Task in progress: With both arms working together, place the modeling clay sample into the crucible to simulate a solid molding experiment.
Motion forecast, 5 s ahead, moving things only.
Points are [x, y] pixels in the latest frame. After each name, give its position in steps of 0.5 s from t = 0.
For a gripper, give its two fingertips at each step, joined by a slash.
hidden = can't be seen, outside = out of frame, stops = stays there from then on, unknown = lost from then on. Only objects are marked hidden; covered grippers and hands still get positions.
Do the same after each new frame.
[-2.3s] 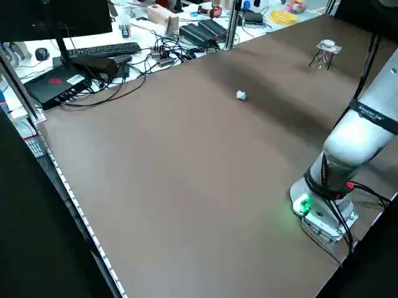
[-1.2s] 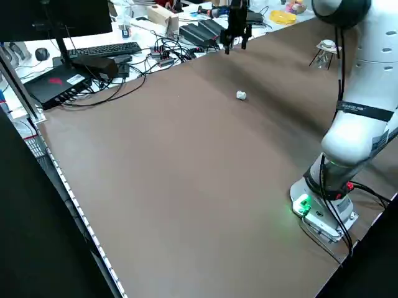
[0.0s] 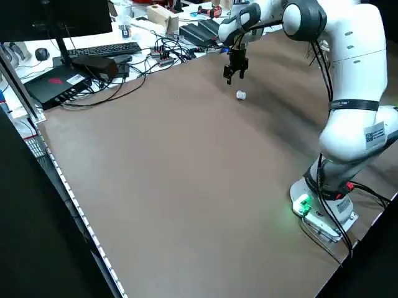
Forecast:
white modeling clay lump: [241, 95] [241, 95] [241, 95] [241, 94] [249, 80] [258, 63] [266, 53] [275, 46] [286, 38] [291, 38] [294, 42]
white ceramic crucible: [328, 43] hidden hidden hidden hidden [328, 43] [327, 43] [320, 43] [310, 44] [304, 45] [301, 47]
left gripper: [229, 84]/[241, 78] [234, 95]/[243, 88] [238, 100]/[244, 94] [240, 99]/[243, 94] [248, 85]/[251, 80] [258, 67]/[260, 62] [266, 58]/[268, 53] [276, 51]/[277, 46] [286, 43]/[288, 38] [292, 42]/[293, 37] [294, 45]/[296, 41]
right gripper: outside outside outside outside outside [331, 43]/[335, 45] [331, 43]/[334, 44] [324, 43]/[326, 44] [313, 44]/[316, 45] [308, 45]/[310, 47] [305, 47]/[307, 49]

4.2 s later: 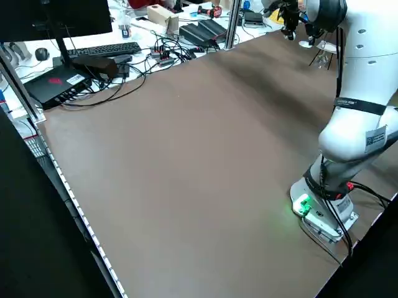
white modeling clay lump: [290, 35] [292, 40] [295, 44] [296, 46] [296, 46] [298, 45] [300, 44] [312, 38] [327, 32] [329, 34] [329, 37]
white ceramic crucible: [305, 44] [302, 46] [300, 48] [297, 48] [297, 47] [299, 46] [300, 46] [313, 40] [328, 34] [330, 36] [330, 39]
left gripper: [290, 40]/[292, 35] [293, 43]/[294, 38] [295, 46]/[297, 42] [295, 48]/[299, 43] [287, 48]/[293, 41] [273, 47]/[282, 39] [259, 46]/[271, 36] [241, 40]/[256, 33] [222, 34]/[240, 31] outside outside
right gripper: [309, 44]/[312, 45] [306, 46]/[309, 47] [304, 48]/[306, 49] [301, 48]/[304, 50] [301, 47]/[304, 49] [303, 47]/[306, 48] [305, 46]/[308, 47] [317, 40]/[320, 41] [331, 33]/[333, 34] [333, 34]/[335, 35] [333, 37]/[335, 38]

